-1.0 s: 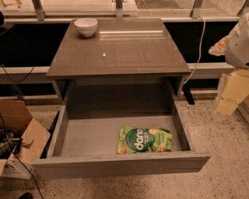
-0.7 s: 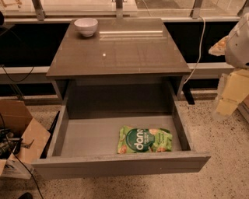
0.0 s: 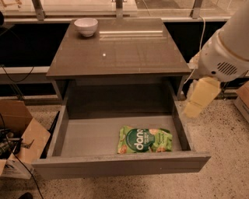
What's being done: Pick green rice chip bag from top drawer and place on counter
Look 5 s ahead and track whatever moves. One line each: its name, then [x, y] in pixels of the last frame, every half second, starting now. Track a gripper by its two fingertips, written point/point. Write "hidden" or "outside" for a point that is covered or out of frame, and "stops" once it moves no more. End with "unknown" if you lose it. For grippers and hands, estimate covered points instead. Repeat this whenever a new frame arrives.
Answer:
robot gripper with yellow fingers: [187, 121]/[184, 108] [169, 119]/[169, 109] [161, 116]/[161, 106] [153, 113]/[154, 104] [151, 114]/[153, 105] [153, 119]/[154, 111] [154, 125]/[156, 117] [155, 131]/[156, 123] [153, 139]/[155, 131] [152, 145]/[154, 136] [153, 146]/[154, 140]

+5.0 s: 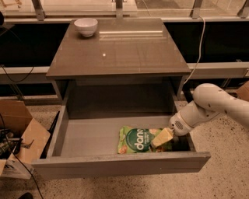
green rice chip bag: [145, 141] [145, 139] [149, 136] [153, 120] [158, 98] [158, 73] [158, 49] [151, 40] [143, 30] [138, 28] [139, 29]
robot gripper with yellow fingers: [153, 146]/[154, 140] [154, 142]/[156, 139] [158, 135]/[159, 132] [163, 119]/[164, 115] [168, 96]/[168, 93] [169, 72]/[169, 70] [170, 49]/[170, 46] [162, 42]/[163, 39] [152, 33]/[153, 30] [146, 30]/[147, 28] [145, 30]/[146, 27]

